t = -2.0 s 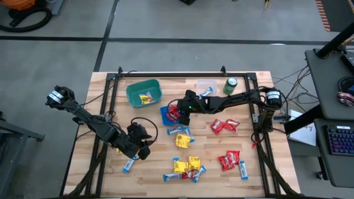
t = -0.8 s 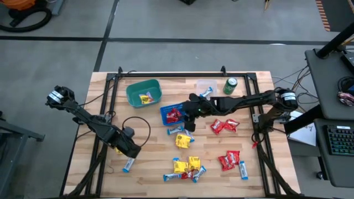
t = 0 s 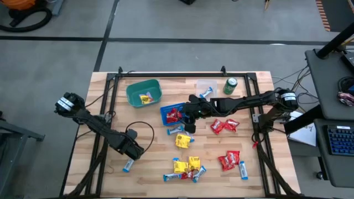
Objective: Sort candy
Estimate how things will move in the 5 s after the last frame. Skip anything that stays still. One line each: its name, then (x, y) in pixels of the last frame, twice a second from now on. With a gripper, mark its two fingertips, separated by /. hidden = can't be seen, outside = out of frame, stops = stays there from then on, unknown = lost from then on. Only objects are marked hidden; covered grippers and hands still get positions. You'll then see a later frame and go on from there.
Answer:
robot's left gripper: (126, 146)/(131, 148) (130, 147)/(130, 147) (147, 137)/(147, 137) (147, 106)/(147, 106) (137, 93)/(138, 93) (138, 94)/(141, 97) (153, 114)/(155, 118) (161, 132)/(161, 138) (162, 130)/(162, 135) (163, 129)/(164, 134) (155, 139)/(157, 143)
robot's right gripper: (178, 118)/(179, 113) (180, 119)/(181, 113) (188, 123)/(189, 117) (197, 136)/(197, 130) (198, 137)/(198, 132) (198, 137)/(199, 132) (206, 135)/(208, 131) (212, 128)/(216, 124) (212, 130)/(215, 126) (211, 128)/(211, 128) (206, 124)/(206, 124)

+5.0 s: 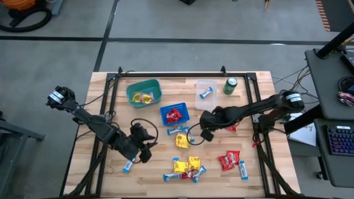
blue and white candy bar: (129, 164) (129, 164) (129, 164) (129, 164) (129, 164) (129, 164) (129, 164) (130, 164) (134, 162) (142, 150) (149, 130)
robot's left gripper: (155, 139)/(157, 143) (154, 144)/(156, 148) (151, 152)/(153, 155) (145, 159)/(147, 162) (133, 167)/(137, 169) (125, 163)/(129, 165) (128, 161)/(131, 163) (129, 161)/(132, 163) (134, 162)/(135, 162) (147, 148)/(147, 148) (153, 126)/(153, 126)
robot's right gripper: (206, 124)/(206, 124) (190, 117)/(190, 117) (180, 116)/(180, 116) (179, 116)/(179, 111) (178, 116)/(179, 110) (179, 117)/(179, 112) (183, 120)/(183, 115) (182, 121)/(183, 116) (182, 120)/(183, 116) (177, 125)/(177, 120) (166, 131)/(166, 126)

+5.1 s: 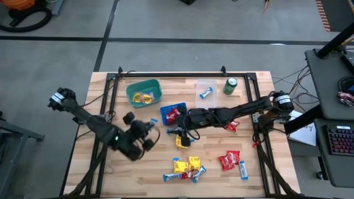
blue and white candy bar: (150, 126) (164, 119) (172, 124) (174, 125) (174, 125) hidden hidden hidden (206, 96) stops
robot's left gripper: (153, 122)/(153, 123) (163, 116)/(163, 116) (173, 121)/(173, 121) (175, 118)/(175, 118) (176, 118)/(176, 120) (169, 116)/(171, 121) (167, 117)/(170, 122) (168, 129)/(170, 135) (177, 140)/(178, 150) (179, 138)/(180, 147) (178, 139)/(178, 144)
robot's right gripper: (168, 131)/(167, 126) (177, 124)/(178, 118) (173, 121)/(174, 115) (174, 120)/(175, 116) (174, 118)/(174, 118) (195, 91)/(195, 90) (205, 87)/(208, 84) (197, 99)/(201, 94) (198, 135)/(200, 128) (198, 139)/(200, 132) (198, 139)/(199, 132)

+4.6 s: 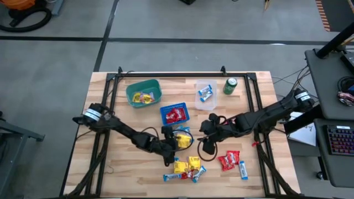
yellow candy packet: (183, 141) (182, 141) (178, 139) (167, 126) (149, 103) (146, 98) (139, 97) stops
robot's left gripper: (179, 138)/(180, 146) (178, 140)/(178, 143) (177, 142)/(177, 142) (156, 120)/(156, 120) (137, 95)/(137, 95) (135, 93)/(136, 94) (153, 105)/(155, 107) (163, 123)/(163, 126) stops
robot's right gripper: (198, 139)/(199, 132) (198, 139)/(199, 132) (198, 139)/(199, 132) (196, 135)/(197, 128) (194, 126)/(197, 119) (194, 126)/(197, 119) (205, 129)/(209, 123) (225, 129)/(230, 125) (229, 128)/(234, 124) (228, 129)/(232, 126) (227, 127)/(227, 127)

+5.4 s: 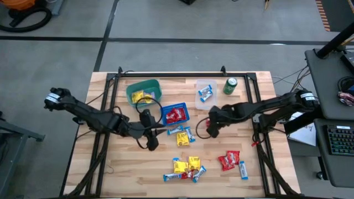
red candy packet: (211, 123) (185, 116) (176, 112) stops
blue and white candy bar: (189, 134) (189, 134) (189, 134) (189, 134) (189, 134) (189, 134) (189, 134) (189, 134) (189, 134) (199, 132) (207, 130)
robot's left gripper: (165, 127)/(166, 130) (165, 141)/(166, 144) (162, 147)/(163, 149) (162, 146)/(163, 148) (162, 151)/(163, 155) (167, 155)/(168, 163) (172, 159)/(172, 166) (172, 153)/(174, 161) (166, 143)/(167, 151) (153, 128)/(155, 136) (152, 126)/(154, 135)
robot's right gripper: (211, 123)/(211, 123) (187, 115)/(187, 115) (179, 109)/(179, 108) (179, 112)/(181, 106) (188, 132)/(189, 125) (197, 149)/(197, 142) (193, 150)/(192, 143) (193, 141)/(194, 135) (189, 138)/(192, 132) (197, 135)/(199, 130) (210, 130)/(212, 124)

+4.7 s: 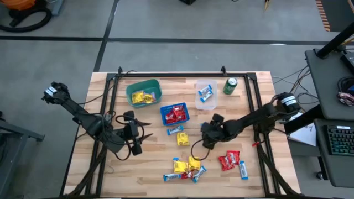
blue and white candy bar: (206, 130) (208, 130) (206, 131) (205, 131) (205, 128) (205, 115) (205, 101) (206, 94) (206, 97) (207, 100) (207, 101)
robot's left gripper: (151, 125)/(153, 133) (154, 128)/(156, 136) (157, 126)/(159, 134) (157, 126)/(159, 134) (157, 126)/(159, 134) (158, 126)/(160, 134) (157, 126)/(160, 134) (158, 129)/(160, 136) (164, 141)/(165, 149) (173, 156)/(172, 164) (176, 161)/(173, 168)
robot's right gripper: (205, 133)/(207, 128) (210, 128)/(213, 123) (204, 133)/(208, 129) (205, 132)/(206, 131) (204, 130)/(205, 130) (201, 107)/(201, 106) (207, 90)/(209, 89) (203, 94)/(207, 91) (198, 122)/(200, 117) (205, 142)/(205, 137) (206, 147)/(206, 141)

